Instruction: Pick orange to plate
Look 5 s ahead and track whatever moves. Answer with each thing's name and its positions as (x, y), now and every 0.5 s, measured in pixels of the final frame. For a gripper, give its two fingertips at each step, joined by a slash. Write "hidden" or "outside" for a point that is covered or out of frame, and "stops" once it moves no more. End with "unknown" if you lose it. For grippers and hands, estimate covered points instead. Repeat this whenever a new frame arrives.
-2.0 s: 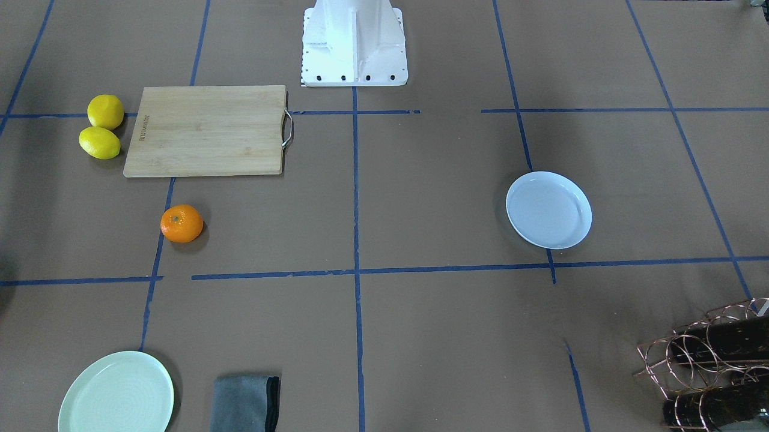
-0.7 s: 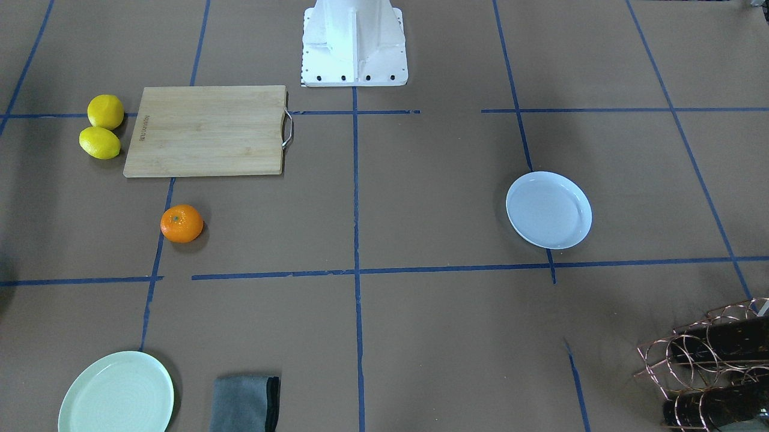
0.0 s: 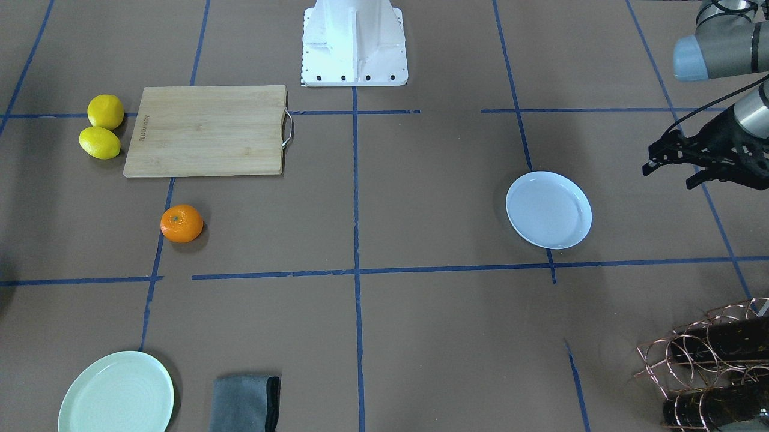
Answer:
pale blue plate: (548, 210) (548, 210) (548, 210) (542, 209) (530, 208) (462, 199) (399, 192) (374, 198) (350, 204) (340, 206) (340, 206)
robot's left gripper: (687, 185)/(646, 171) (630, 194)/(591, 187) (619, 208)/(582, 204) (600, 212)/(569, 209) (571, 209)/(566, 209) (496, 192)/(496, 192) (404, 194)/(403, 194) (386, 200)/(383, 200) (386, 198)/(368, 196) (386, 194)/(365, 190) (391, 188)/(369, 183)
robot's right gripper: outside outside outside outside outside outside outside (36, 164)/outside (128, 181)/(81, 196) (181, 214)/(134, 223) (193, 226)/(147, 232)

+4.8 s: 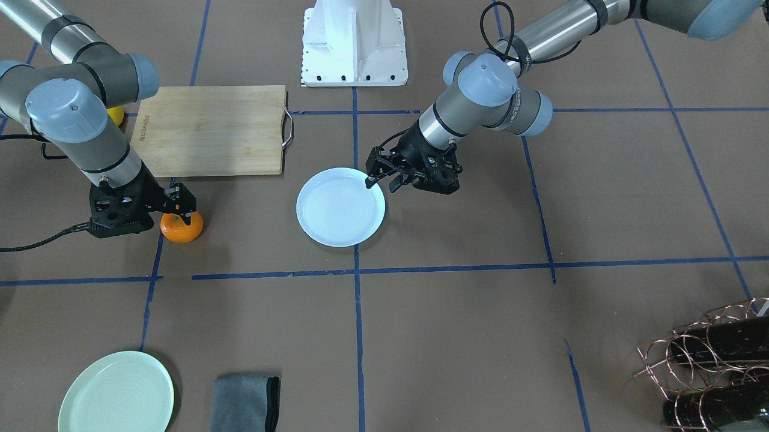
orange: (181, 223) (180, 223) (179, 223) (181, 223) (243, 210) (311, 196) (352, 189) (351, 194) (348, 198) (345, 200) (343, 201)
robot's left gripper: (389, 190)/(367, 186) (393, 187)/(371, 183) (398, 187)/(377, 183) (399, 187)/(377, 183) (401, 180)/(379, 175) (464, 174)/(443, 168) (487, 175)/(467, 169) stops
robot's right gripper: (188, 224)/(141, 231) (197, 226)/(152, 231) (201, 225)/(157, 231) (203, 226)/(161, 230) (252, 219)/(216, 222) (345, 192)/(310, 193) (379, 192)/(344, 193) (374, 200)/(339, 199) (367, 206)/(333, 205) (362, 209)/(326, 207) (364, 205)/(322, 203)

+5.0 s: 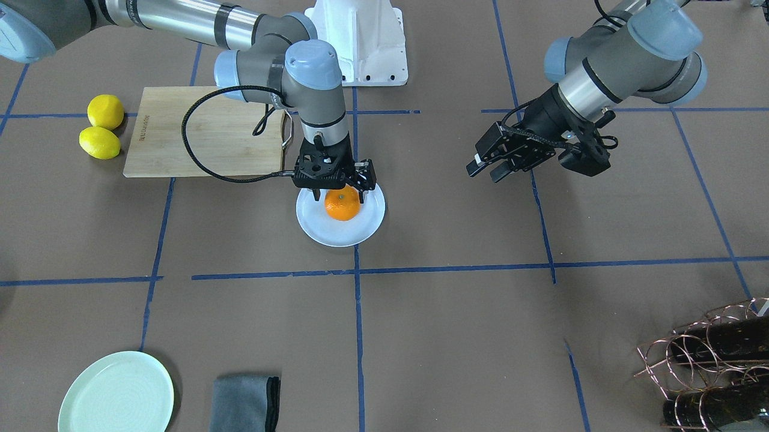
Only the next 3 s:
robot's left gripper: (492, 179)/(470, 173) (566, 189)/(538, 179) (747, 202)/(697, 186) outside outside stops
robot's right gripper: (363, 203)/(321, 201) (289, 170)/(243, 171) (90, 177)/(34, 186) outside outside outside outside

